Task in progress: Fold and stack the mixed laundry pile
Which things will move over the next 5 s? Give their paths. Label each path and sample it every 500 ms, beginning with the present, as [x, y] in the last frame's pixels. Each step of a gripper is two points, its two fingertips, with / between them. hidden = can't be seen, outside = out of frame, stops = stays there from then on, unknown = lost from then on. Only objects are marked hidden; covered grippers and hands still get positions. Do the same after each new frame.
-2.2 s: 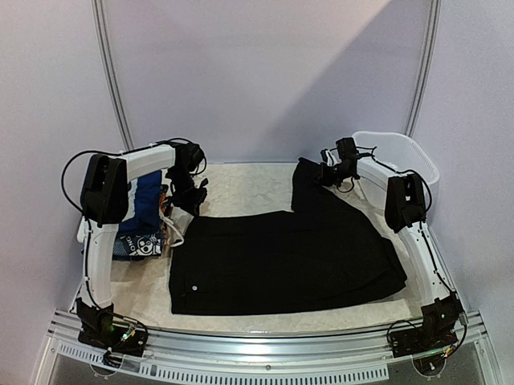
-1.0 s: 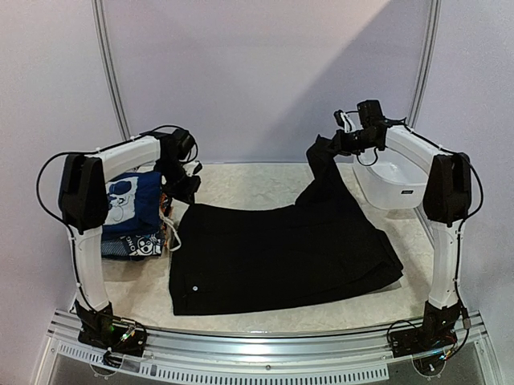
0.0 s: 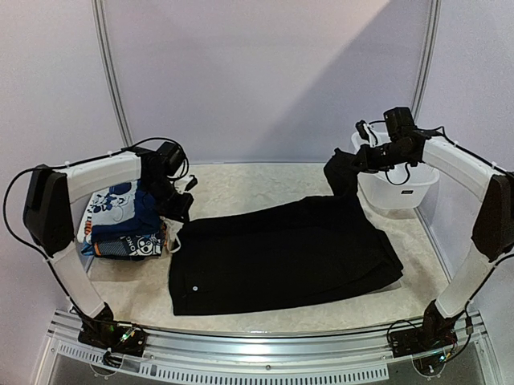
black long-sleeved shirt: [287, 253] [285, 261] [282, 266] stops
robot's left gripper: [188, 222]/[188, 222] [185, 237]/[185, 237] [187, 244]/[187, 244] [180, 255]/[186, 257] [181, 246]/[189, 247] [191, 241]/[198, 243] [191, 243]/[199, 245] [188, 242]/[196, 245] [195, 238]/[203, 240] [219, 227]/[226, 230] [238, 235]/[245, 238]
robot's right gripper: [349, 166]/[349, 166] [361, 187]/[361, 187] [364, 220]/[364, 220] [362, 230]/[363, 231] [362, 227]/[376, 232] [361, 219]/[379, 230] [351, 217]/[368, 224] [355, 223]/[357, 223] [325, 241]/[327, 241] [326, 242]/[340, 242] [302, 228]/[320, 229]

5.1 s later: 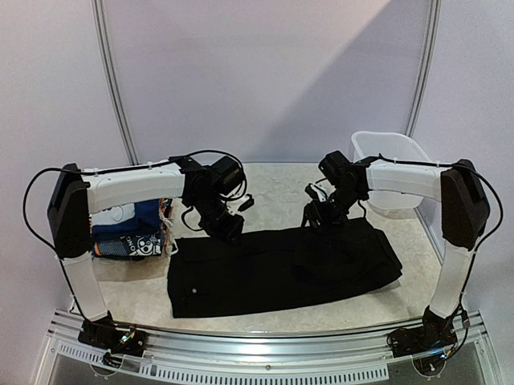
robot's left gripper: [233, 242]/[240, 245] [229, 244]/[236, 247] [237, 236]/[245, 240] [244, 235]/[253, 240] [264, 265]/[271, 271] [268, 284]/[273, 289] [272, 290]/[272, 290] [261, 264]/[261, 264] [263, 268]/[272, 273] [270, 277]/[279, 283] [270, 285]/[276, 290]
robot's right gripper: [303, 230]/[320, 230] [304, 239]/[308, 239] [295, 225]/[295, 225] [305, 249]/[308, 245] [323, 246]/[329, 242] [337, 239]/[344, 236] [336, 238]/[342, 235] [344, 230]/[350, 228] [343, 228]/[353, 226] [347, 231]/[360, 228] [346, 232]/[361, 230]

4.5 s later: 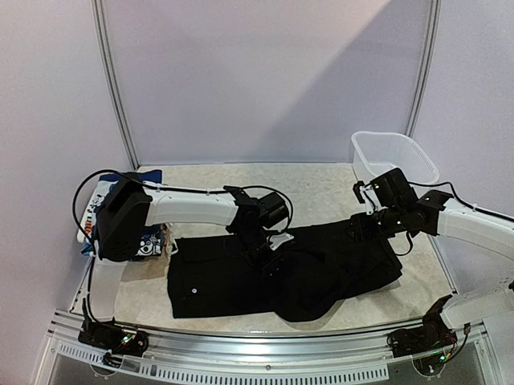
robot's left gripper: [270, 278]/[278, 284] [270, 286]/[276, 290] [273, 291]/[274, 291] [262, 240]/[262, 240] [219, 231]/[219, 231] [195, 242]/[196, 242] [207, 253]/[207, 253] [226, 236]/[226, 236] [227, 234]/[227, 234] [211, 250]/[211, 250] [191, 261]/[191, 261]
robot's right gripper: [346, 231]/[360, 229] [346, 232]/[361, 230] [347, 234]/[361, 232] [351, 229]/[367, 228] [351, 222]/[367, 220] [350, 222]/[366, 221] [347, 221]/[362, 220] [315, 213]/[330, 212] [337, 248]/[349, 246] [336, 249]/[348, 247] [332, 245]/[343, 244]

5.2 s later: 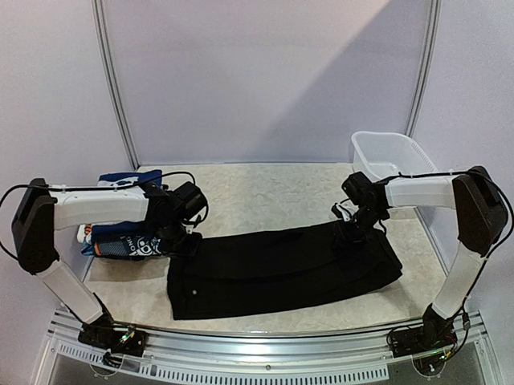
black long-sleeved shirt: [279, 269] [279, 269] [279, 269] [279, 269] [264, 263] [255, 256] [270, 250] [281, 245] stops
robot's left gripper: [189, 259]/[191, 259] [195, 229]/[213, 234] [223, 240]/[237, 249] [223, 252]/[235, 260] [213, 258]/[225, 264] [212, 263]/[225, 267] [246, 263]/[259, 261] [263, 259]/[276, 256] [235, 244]/[250, 245] [212, 273]/[226, 276] [217, 289]/[230, 291]
robot's right gripper: [332, 248]/[344, 248] [330, 233]/[342, 234] [349, 264]/[361, 266] [341, 278]/[355, 281] [319, 257]/[332, 258] [296, 219]/[306, 221] [287, 195]/[296, 200] [299, 176]/[312, 182] [308, 174]/[328, 181] [312, 259]/[336, 266] [322, 292]/[341, 300]

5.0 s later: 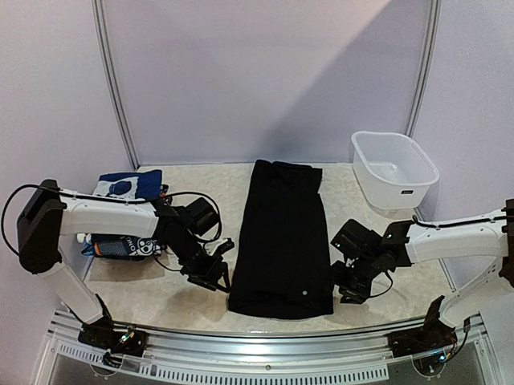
black long-sleeved shirt: [284, 245] [284, 245] [284, 247] [291, 257] [296, 254] [293, 236] [292, 224] [290, 220] stops
robot's left gripper: [217, 289]/[230, 291] [221, 298]/[233, 298] [235, 305]/[235, 305] [244, 321]/[244, 321] [256, 298]/[256, 298] [252, 254]/[252, 254] [256, 213]/[257, 212] [257, 201]/[257, 201] [254, 209]/[254, 209] [255, 217]/[256, 217] [247, 192]/[261, 187]
robot's right gripper: [322, 292]/[341, 300] [323, 300]/[333, 306] [327, 310]/[327, 311] [344, 317]/[344, 317] [353, 310]/[353, 310] [351, 263]/[351, 263] [350, 229]/[350, 229] [338, 216]/[338, 216] [333, 216]/[333, 216] [328, 224]/[329, 224] [318, 185]/[334, 192]

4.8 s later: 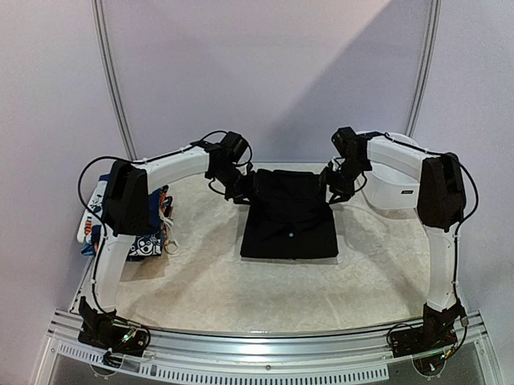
robot's left gripper: [253, 203]/[262, 199] [230, 196]/[246, 192] [235, 225]/[249, 224] [235, 241]/[249, 243] [247, 232]/[258, 233] [249, 229]/[258, 229] [265, 219]/[265, 219] [264, 198]/[272, 192] [260, 189]/[268, 187] [268, 230]/[275, 230] [251, 262]/[257, 264]
robot's right gripper: [317, 196]/[331, 202] [318, 196]/[334, 202] [300, 225]/[307, 226] [293, 197]/[304, 200] [313, 213]/[328, 215] [348, 215]/[365, 220] [358, 219]/[375, 224] [353, 217]/[371, 223] [321, 228]/[334, 231] [310, 251]/[317, 253] [314, 260]/[320, 262]

